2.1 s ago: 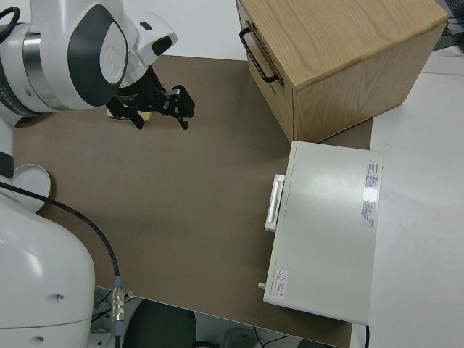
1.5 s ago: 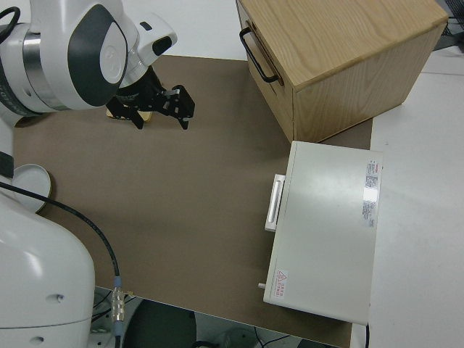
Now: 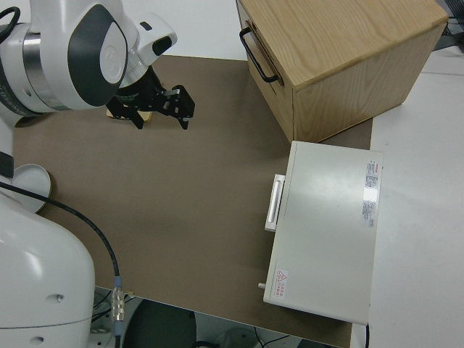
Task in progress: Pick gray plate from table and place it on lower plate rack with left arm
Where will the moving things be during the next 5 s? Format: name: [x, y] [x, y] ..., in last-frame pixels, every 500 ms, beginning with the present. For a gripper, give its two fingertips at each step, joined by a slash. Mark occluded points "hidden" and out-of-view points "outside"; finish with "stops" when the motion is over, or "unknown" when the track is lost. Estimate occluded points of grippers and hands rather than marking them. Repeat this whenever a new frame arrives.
gray plate: [28, 190] [28, 190] [28, 190] [28, 190] [28, 190] [29, 190] [29, 189] [30, 187] [31, 184] [28, 180] [20, 174]
left gripper: outside outside outside [17, 178]/[3, 196] [22, 179]/[8, 195] [24, 180]/[14, 190] [23, 179]/[18, 184] [19, 178]/[15, 182] [14, 176]/[12, 180] [12, 175]/[9, 179] outside

